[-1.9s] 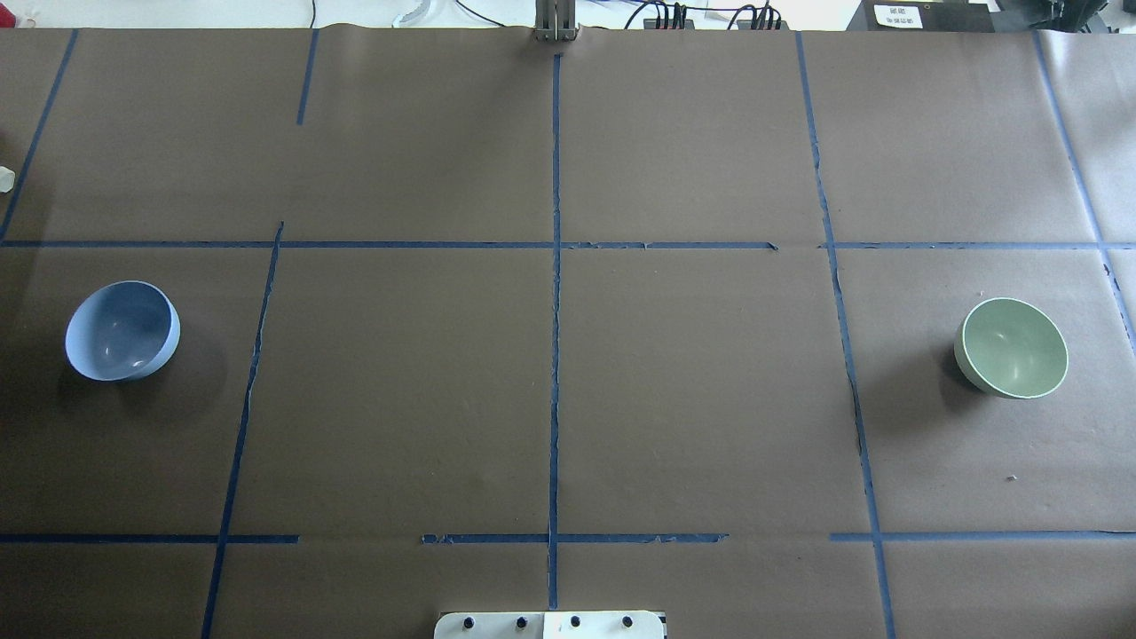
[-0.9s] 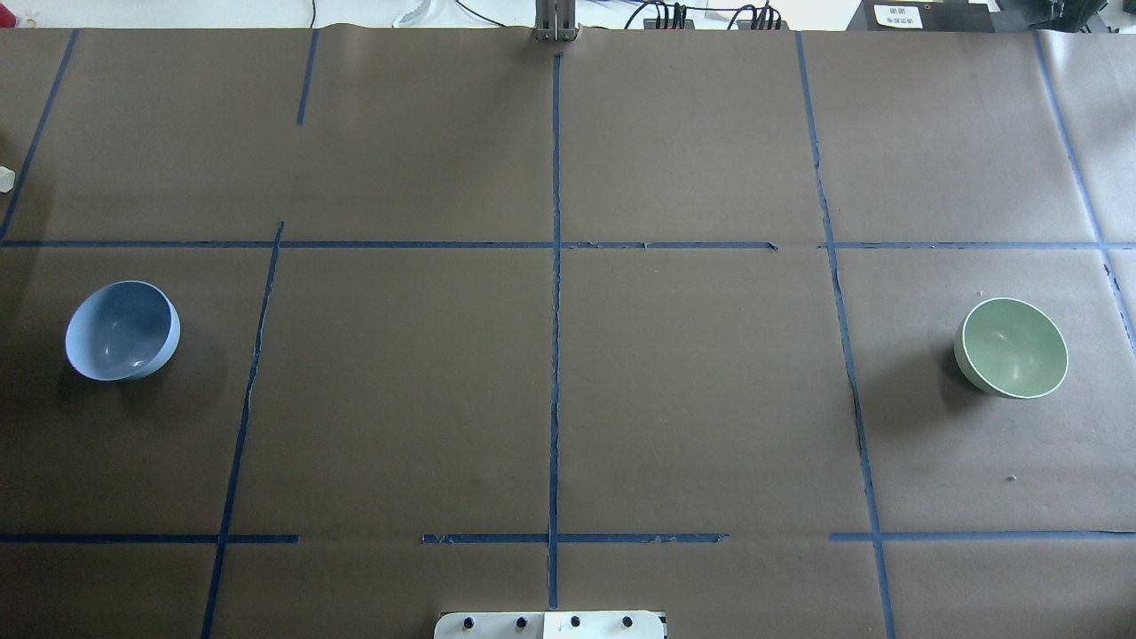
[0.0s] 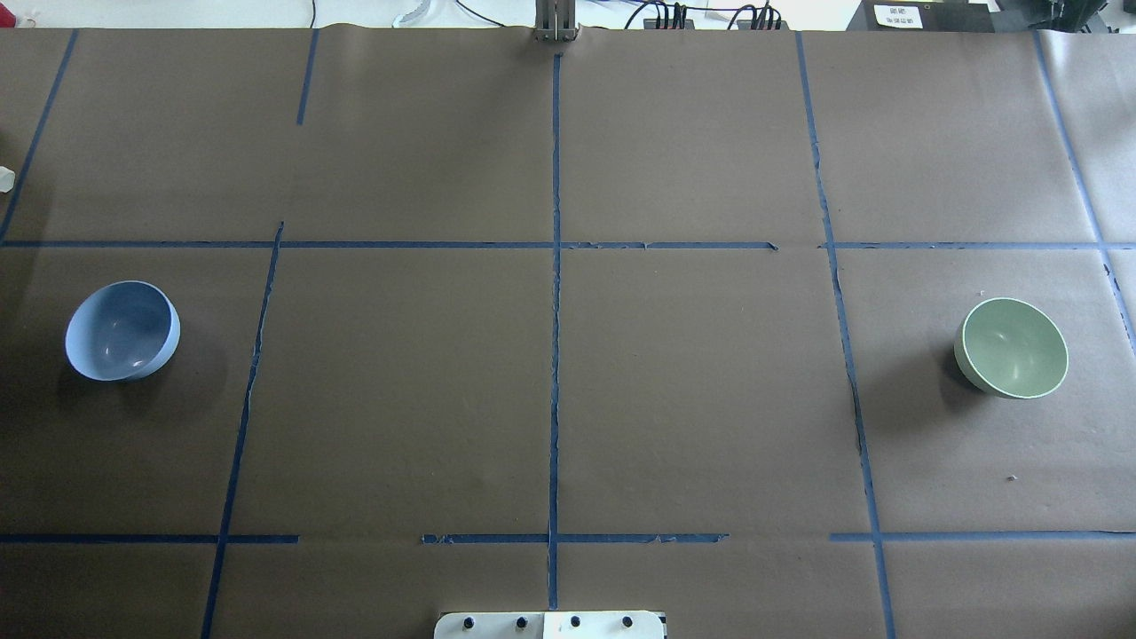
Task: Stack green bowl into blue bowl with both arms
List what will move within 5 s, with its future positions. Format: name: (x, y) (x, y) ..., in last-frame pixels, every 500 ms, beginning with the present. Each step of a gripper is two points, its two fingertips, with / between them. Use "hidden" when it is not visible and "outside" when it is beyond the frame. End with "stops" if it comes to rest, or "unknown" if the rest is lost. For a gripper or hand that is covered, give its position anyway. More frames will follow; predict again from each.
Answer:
green bowl: (1010, 348) (1010, 348) (1010, 348) (1010, 348) (1010, 348) (1010, 348) (1010, 333) (1012, 315) (1013, 296) (1015, 267) (1007, 252)
robot's left gripper: outside outside outside outside outside outside outside outside outside outside/(28, 289) (36, 328)/(86, 322)
robot's right gripper: outside outside outside (1057, 303)/(1117, 316) (1018, 339)/(1080, 348) (1020, 347)/(1068, 354) (1048, 341)/(1052, 342) (1059, 323)/(1062, 323) (1050, 309)/(1052, 310) (1050, 279)/(1052, 279) (1042, 262)/(1045, 263)

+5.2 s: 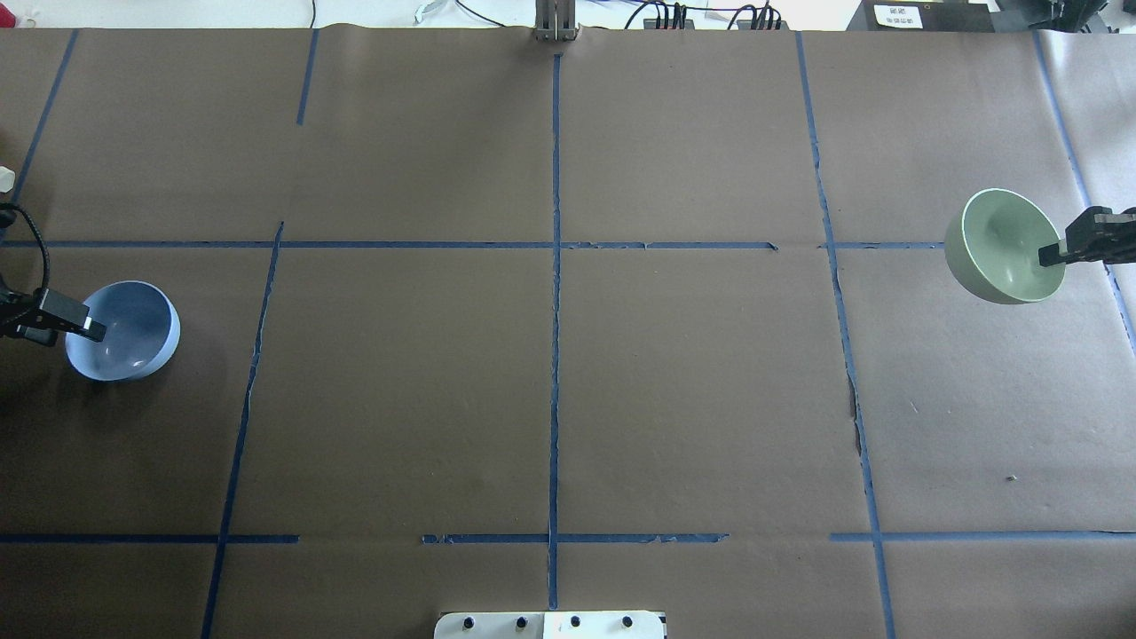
blue bowl: (122, 330) (132, 330) (166, 304) (333, 270) (487, 282) (539, 334) stops
green bowl: (1005, 247) (1003, 244) (999, 238) (981, 220) (956, 193) (946, 183) (855, 207) (744, 239) (634, 271) (559, 327) (556, 332)
robot's left gripper: (52, 337)/(99, 333) (82, 345)/(100, 343) (129, 321)/(131, 320) (293, 298)/(296, 297) (444, 310)/(447, 309) (496, 353)/(500, 352) (480, 361)/(513, 346) (385, 303)/(446, 269) (310, 270)/(371, 237) (234, 254)/(295, 225) (177, 260)/(240, 236)
robot's right gripper: (1041, 260)/(1043, 260) (1039, 257)/(1041, 257) (1036, 252)/(1038, 253) (1017, 239)/(1019, 240) (990, 214)/(992, 216) (980, 205)/(982, 206) (939, 190)/(941, 191) (819, 211)/(821, 212) (681, 279)/(683, 280) (606, 333)/(609, 333) (594, 330)/(601, 331)

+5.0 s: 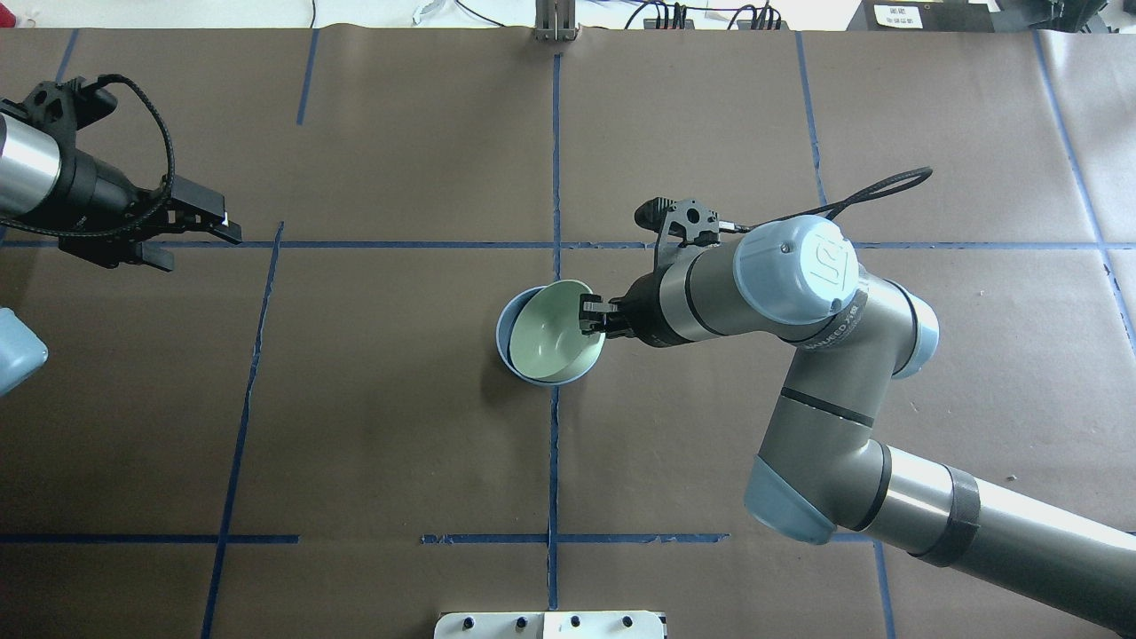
robot's left gripper: (175, 261)/(238, 237) (148, 271)/(211, 247) (12, 273)/(79, 261) outside outside outside outside stops
robot's right gripper: (590, 327)/(605, 330) (590, 282)/(650, 294) (692, 242)/(758, 247) (870, 229)/(935, 220) (1043, 247)/(1106, 238) (1109, 259)/outside outside outside outside outside outside

